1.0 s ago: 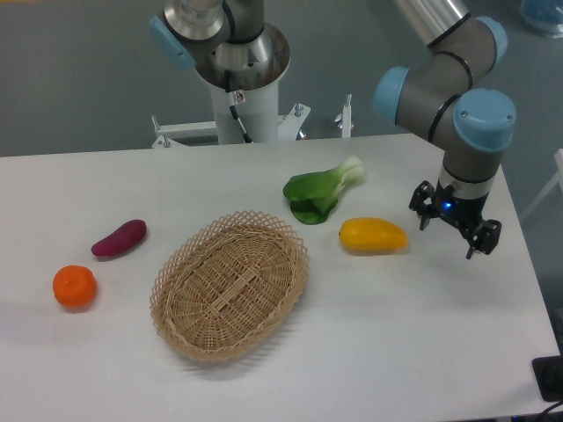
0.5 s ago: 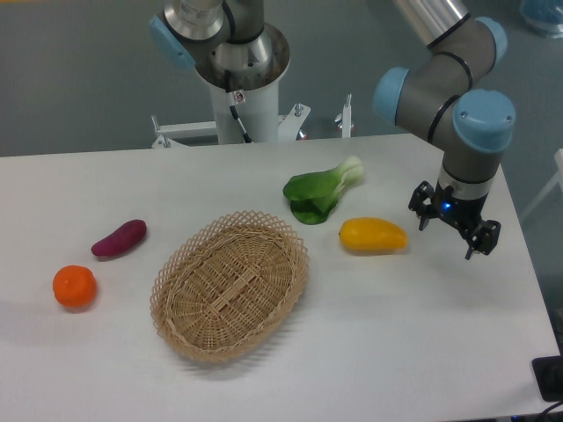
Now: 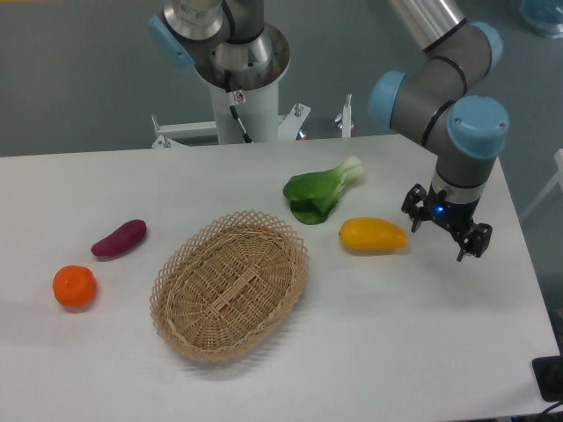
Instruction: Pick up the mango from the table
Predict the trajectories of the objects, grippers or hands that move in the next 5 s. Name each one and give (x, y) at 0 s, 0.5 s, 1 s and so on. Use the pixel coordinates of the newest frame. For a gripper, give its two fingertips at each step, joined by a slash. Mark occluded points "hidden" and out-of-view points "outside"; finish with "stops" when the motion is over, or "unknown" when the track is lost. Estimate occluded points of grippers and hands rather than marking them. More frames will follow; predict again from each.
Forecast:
yellow mango: (373, 235) (373, 235) (373, 235) (373, 235) (373, 235) (373, 235) (373, 235) (377, 229) (384, 225) (395, 224) (412, 229)
gripper: (458, 256)/(417, 230) (451, 255)/(410, 229) (438, 249)/(399, 223) (417, 252)/(382, 223) (397, 247)/(367, 216) (379, 247)/(351, 215) (372, 247)/(344, 215) (368, 247)/(349, 226) (374, 244)/(358, 227) (387, 245)/(368, 228) (405, 251)/(384, 235)

